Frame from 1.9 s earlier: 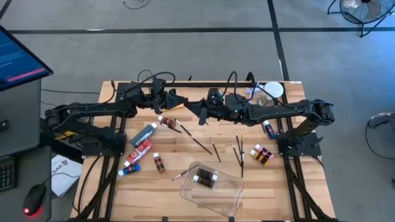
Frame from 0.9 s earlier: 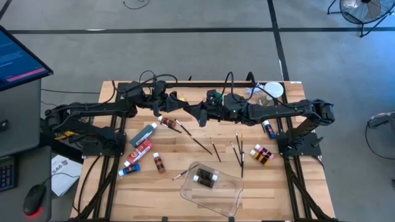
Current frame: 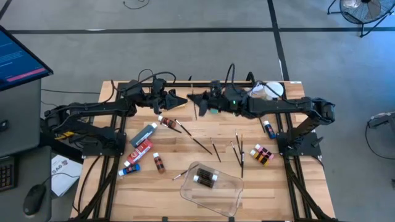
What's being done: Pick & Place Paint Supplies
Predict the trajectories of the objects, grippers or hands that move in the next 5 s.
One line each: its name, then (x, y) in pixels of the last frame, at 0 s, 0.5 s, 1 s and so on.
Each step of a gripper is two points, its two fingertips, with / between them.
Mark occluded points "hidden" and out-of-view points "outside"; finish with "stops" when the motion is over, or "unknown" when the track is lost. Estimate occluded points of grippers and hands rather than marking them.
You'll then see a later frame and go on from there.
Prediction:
thin dark paintbrush: (194, 102) (213, 91) (222, 87) (218, 92) (216, 95) (215, 96) stops
robot's left gripper: (187, 101)/(187, 101) (188, 107)/(188, 107) (189, 105)/(189, 105) (188, 105)/(188, 105) (188, 105)/(188, 105) (188, 105)/(188, 105) (188, 103)/(188, 103) (185, 95)/(185, 95) (183, 91)/(183, 91) (179, 91)/(178, 91) (173, 90)/(173, 90)
robot's right gripper: (187, 95)/(187, 95) (206, 74)/(206, 74) (219, 80)/(219, 80) (213, 82)/(213, 82) (211, 86)/(212, 86) (211, 86)/(212, 85) (215, 80)/(216, 79) (220, 82)/(221, 81) (224, 81)/(223, 80) (216, 77)/(215, 77) (210, 97)/(211, 97)

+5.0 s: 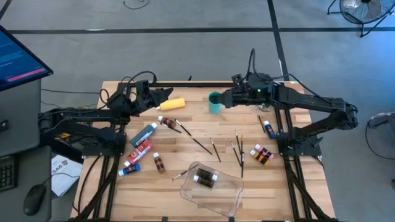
black flat paintbrush: (243, 165) (243, 165) (243, 165) (243, 165) (243, 165) (243, 165) (243, 165) (243, 165) (243, 165) (243, 165) (254, 166)
robot's left gripper: (173, 90)/(173, 90) (173, 90)/(173, 90) (174, 91)/(174, 91) (175, 92)/(175, 92) (176, 95)/(176, 95) stops
robot's right gripper: (210, 97)/(211, 97) (221, 113)/(223, 113) (237, 122)/(239, 122) (238, 137)/(240, 136) (235, 130)/(238, 129) (243, 136)/(247, 136) (241, 136)/(244, 135) (238, 135)/(242, 134) (241, 138)/(244, 137) stops

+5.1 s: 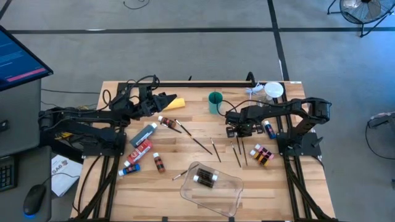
orange-tipped thin paintbrush: (244, 150) (244, 152) (240, 144) (233, 131) (228, 115) (226, 100) (223, 85) (218, 93) hidden hidden hidden
black flat paintbrush: (257, 166) (264, 183) (264, 186) stops
robot's right gripper: (241, 137)/(242, 137) (241, 138)/(241, 138) (237, 130)/(237, 130) (234, 115)/(234, 115) (228, 100)/(228, 100) (228, 76)/(228, 76) (226, 70)/(226, 70) (219, 76)/(219, 76) (214, 83)/(214, 83) (215, 85)/(217, 84) (215, 87)/(217, 86)

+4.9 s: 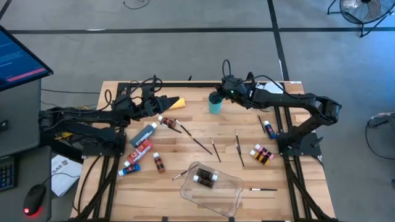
robot's left gripper: (179, 99)/(179, 99) (179, 99)/(179, 99) (179, 99)/(179, 99) (180, 101)/(180, 101) (180, 102)/(180, 102) (180, 101)/(180, 101) (180, 101)/(180, 101) (180, 101)/(180, 101) (181, 103)/(181, 103) (185, 110)/(185, 110) (182, 131)/(182, 131)
robot's right gripper: (215, 86)/(217, 86) (213, 79)/(215, 78) (209, 88)/(210, 86) (206, 129)/(207, 126) (207, 123)/(208, 122) (218, 99)/(217, 99) (218, 107)/(217, 106) (218, 103)/(217, 102) (219, 95)/(218, 94) (213, 101)/(212, 101) (214, 107)/(213, 106)

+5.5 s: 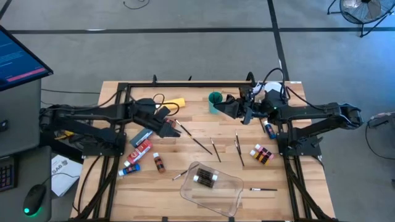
brown paint bottle with white cap: (159, 163) (159, 163) (159, 163) (159, 163) (159, 163) (159, 163) (159, 163) (159, 162) (161, 161) (162, 159) (164, 156)
robot's left gripper: (180, 136)/(180, 136) (167, 158)/(168, 158) (168, 164)/(168, 164) (152, 165)/(152, 165) (151, 162)/(152, 162) (150, 164)/(154, 163) (151, 167)/(160, 166) (155, 169)/(164, 168) (159, 163)/(165, 163) (162, 160)/(164, 161) (164, 157)/(166, 158)
robot's right gripper: (214, 106)/(213, 105) (214, 106)/(213, 105) (214, 107)/(213, 106) (212, 109)/(211, 108) (211, 111)/(211, 110) (211, 111)/(211, 110) (211, 112)/(211, 111) stops

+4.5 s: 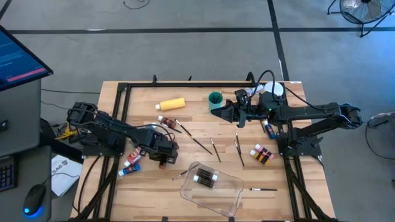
brown paint bottle with white cap: (162, 159) (164, 156) (168, 150) (178, 153) (193, 171) (204, 178) (206, 185) (204, 186) hidden hidden hidden
robot's left gripper: (162, 160)/(164, 161) (164, 157)/(166, 158) (165, 152)/(166, 154) (176, 155)/(176, 157) (190, 171)/(189, 174) (202, 178)/(201, 180) (203, 186)/(202, 188) (200, 185)/(198, 187) (201, 178)/(200, 181) (199, 175)/(197, 178) (212, 180)/(210, 183)
robot's right gripper: (211, 112)/(211, 111) (211, 114)/(210, 113) (211, 118)/(210, 117) (211, 121)/(210, 120) (211, 130)/(211, 129) (224, 138)/(224, 137) (227, 135)/(228, 135) stops

